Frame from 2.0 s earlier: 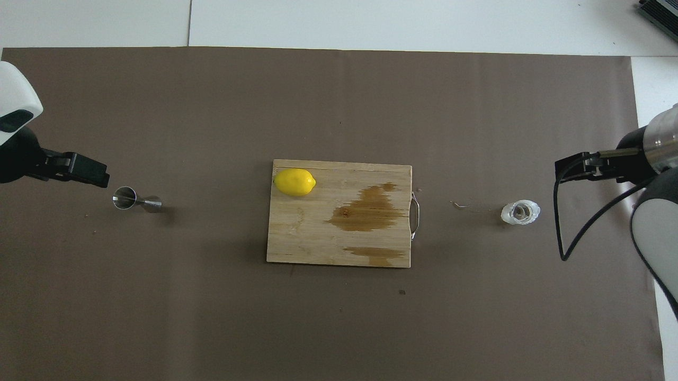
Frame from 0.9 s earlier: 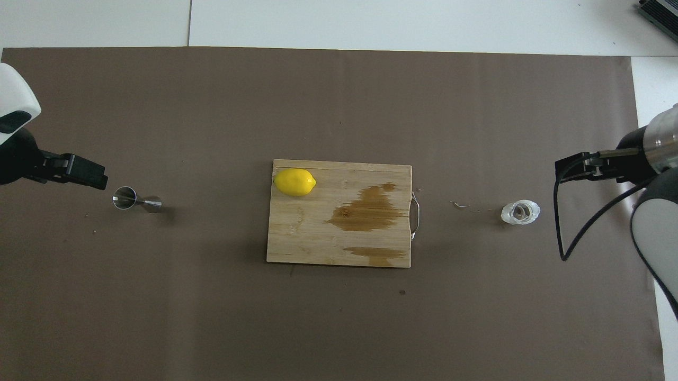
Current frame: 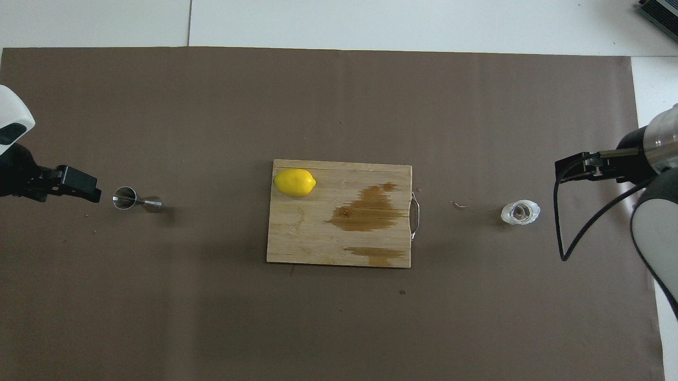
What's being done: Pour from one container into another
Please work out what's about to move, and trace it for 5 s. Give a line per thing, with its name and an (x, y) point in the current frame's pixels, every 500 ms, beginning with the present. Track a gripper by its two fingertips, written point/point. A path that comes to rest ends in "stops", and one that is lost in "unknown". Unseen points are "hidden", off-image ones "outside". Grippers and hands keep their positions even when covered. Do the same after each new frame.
robot's left gripper: (95, 195)/(44, 194) (103, 221)/(60, 229) (104, 239)/(67, 253) (100, 241)/(64, 258) (101, 237)/(67, 256) (106, 226)/(78, 256) (119, 208)/(97, 246) (122, 189)/(105, 230) (124, 182)/(109, 222) (130, 181)/(117, 220) (130, 175)/(119, 215)

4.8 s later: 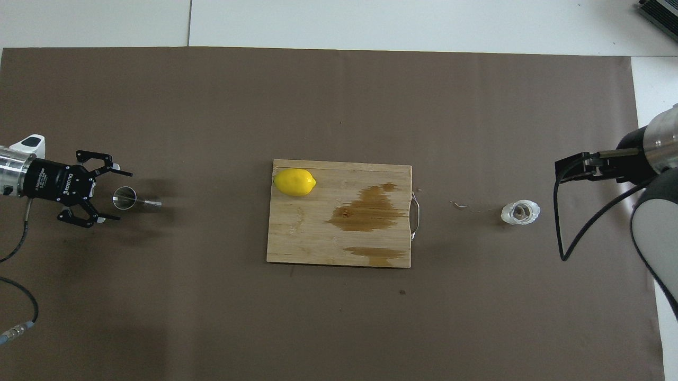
steel jigger: (136, 200) (136, 200) (136, 200) (136, 200) (136, 200) (136, 200) (136, 199) (145, 195) (162, 188) (200, 180) (255, 172)
robot's left gripper: (131, 176)/(119, 216) (130, 175)/(119, 215) (133, 175)/(123, 215) (132, 174)/(123, 214) (131, 176)/(123, 214) (134, 179)/(126, 212) (135, 183)/(130, 207) (136, 185)/(132, 205) (154, 178)/(149, 199) (203, 174)/(197, 196) (256, 152)/(255, 175)

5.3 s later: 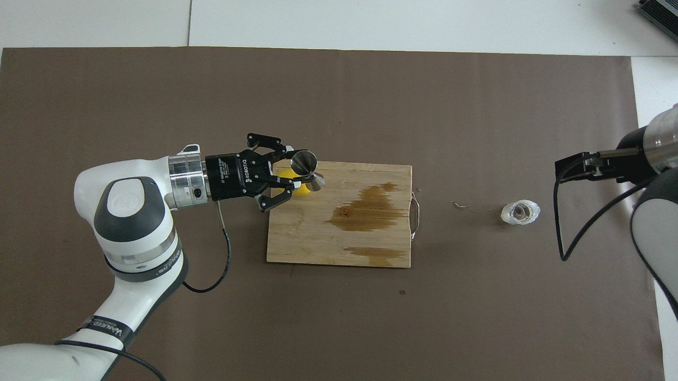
steel jigger: (307, 169) (357, 192) (369, 215) stops
robot's left gripper: (307, 152)/(312, 174) (354, 179)/(365, 198) (367, 204)/(379, 222) (367, 200)/(378, 218) (368, 198)/(379, 216) (367, 199)/(378, 217) (358, 192)/(380, 227) (348, 164)/(371, 203) (338, 140)/(354, 184) (324, 139)/(326, 184) (313, 152)/(291, 187)
robot's right gripper: (618, 175)/(561, 176) (618, 175)/(561, 176) (617, 175)/(561, 176) (615, 175)/(559, 176) (615, 175)/(558, 177) (611, 172)/(556, 181) (611, 174)/(556, 184) (607, 170)/(557, 190) (582, 170)/(549, 207) (564, 178)/(546, 219) (544, 190)/(538, 230)

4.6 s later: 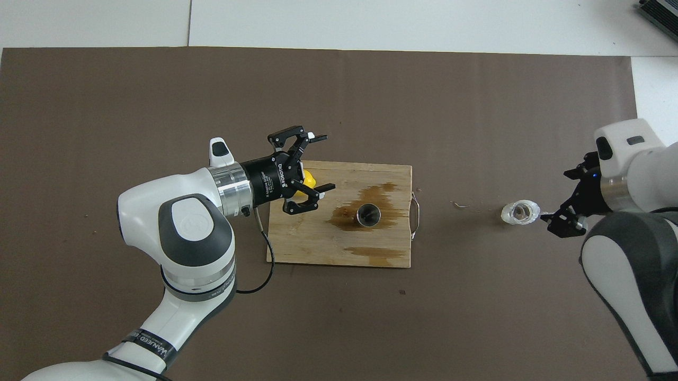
small clear glass: (520, 213) (520, 213) (520, 213) (520, 213) (519, 213) (516, 214) (509, 207) (484, 197) (459, 190) (434, 188) (408, 194)
robot's left gripper: (322, 141)/(318, 185) (305, 155)/(278, 187) (244, 160)/(203, 182) (162, 158)/(117, 181) (126, 161)/(71, 179) (112, 163)/(53, 183) (111, 164)/(52, 183) (95, 158)/(36, 177) (101, 166)/(41, 181) (92, 169)/(30, 183) (85, 170)/(23, 185)
robot's right gripper: (558, 181)/(543, 222) (544, 191)/(539, 230) (538, 196)/(535, 234) (526, 197)/(523, 233) (519, 198)/(517, 233) (515, 205)/(514, 224) (508, 196)/(506, 215) (479, 184)/(476, 204) (463, 178)/(458, 199) (444, 176)/(438, 197) (413, 186)/(406, 207)

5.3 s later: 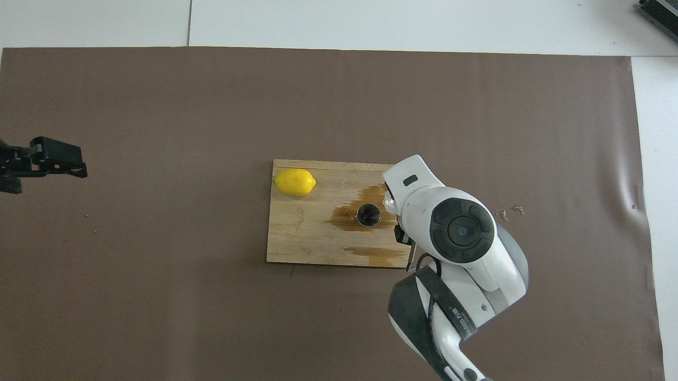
small clear glass: (397, 200) hidden (399, 202) (401, 204) (400, 204) (397, 202) (395, 200) (390, 197) (388, 195) hidden (413, 198)
robot's left gripper: (77, 169)/(15, 185) (76, 173)/(13, 181) (74, 176)/(11, 178) (77, 180)/(15, 180) (76, 182)/(14, 183) (76, 184)/(14, 185) stops
robot's right gripper: (406, 190)/(401, 212) (407, 187)/(405, 209) (399, 191)/(400, 213) (409, 193)/(411, 214) (405, 189)/(407, 211) (402, 188)/(403, 210) (401, 187)/(402, 209) (395, 183)/(393, 205) (395, 185)/(391, 207) (399, 187)/(394, 209) (421, 186)/(417, 208)

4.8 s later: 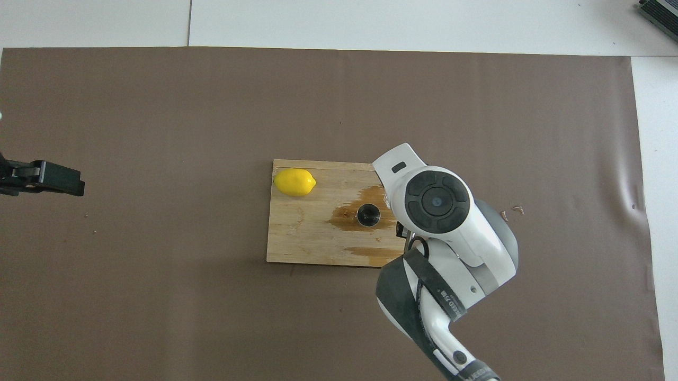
small clear glass: (399, 199) (442, 196) (462, 204) (485, 211) stops
robot's right gripper: (411, 187)/(406, 209) (445, 187)/(444, 208) (468, 196)/(468, 216) (485, 202)/(486, 221) (485, 196)/(488, 230) (507, 172)/(499, 211) (548, 122)/(520, 160) (593, 126)/(544, 137) (619, 152)/(561, 146) (616, 177)/(557, 170) (610, 181)/(552, 175)

